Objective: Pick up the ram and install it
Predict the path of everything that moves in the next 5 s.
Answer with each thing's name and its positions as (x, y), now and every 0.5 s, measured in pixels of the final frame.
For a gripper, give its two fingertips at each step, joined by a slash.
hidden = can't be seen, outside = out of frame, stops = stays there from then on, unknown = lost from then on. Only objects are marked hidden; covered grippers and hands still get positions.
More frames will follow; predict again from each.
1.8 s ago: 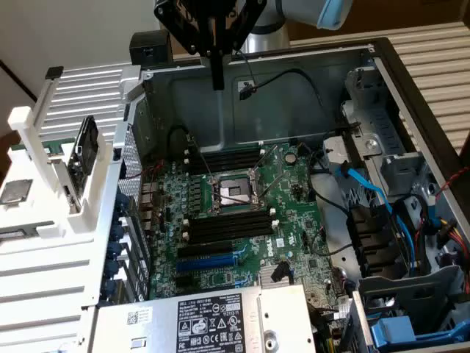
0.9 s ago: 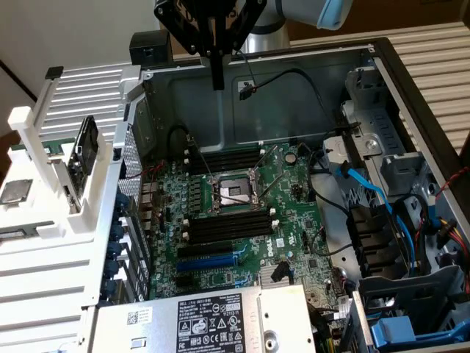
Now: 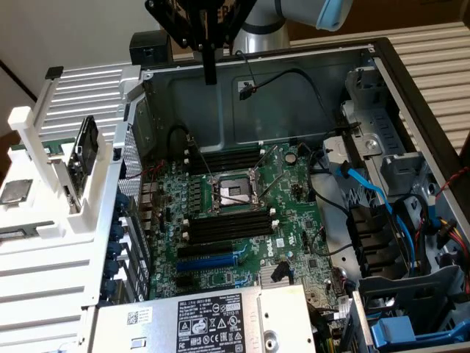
black robot gripper: (209, 85)/(214, 84) (196, 86)/(202, 85) (181, 87)/(187, 86) (163, 88)/(169, 88) (142, 90)/(147, 89) (123, 91)/(129, 90) (106, 92)/(112, 91) (89, 93)/(95, 92) (71, 95)/(76, 94) (51, 96)/(57, 96) (32, 98)/(38, 97)

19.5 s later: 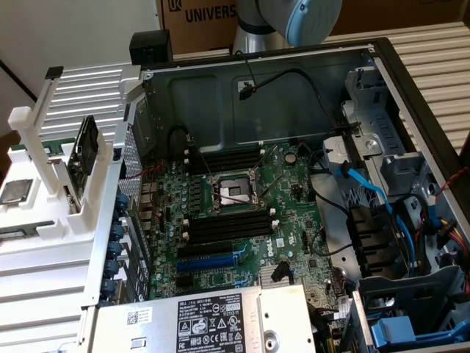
black robot gripper: outside outside outside outside outside outside outside outside (9, 190)/(11, 185) (12, 196)/(15, 191) (16, 202)/(18, 197)

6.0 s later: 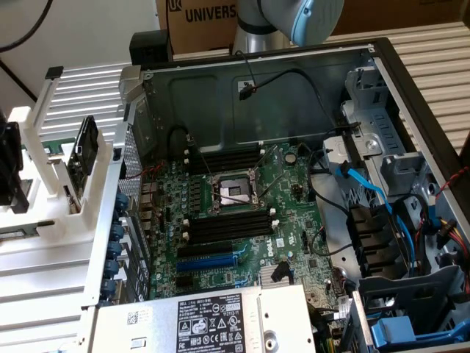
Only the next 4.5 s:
black robot gripper: (21, 212)/(23, 207) (22, 218)/(24, 212) (22, 220)/(25, 215) (22, 221)/(24, 216) (21, 224)/(25, 214) (21, 228)/(27, 212) (23, 232)/(29, 216) (25, 235)/(30, 219) stops

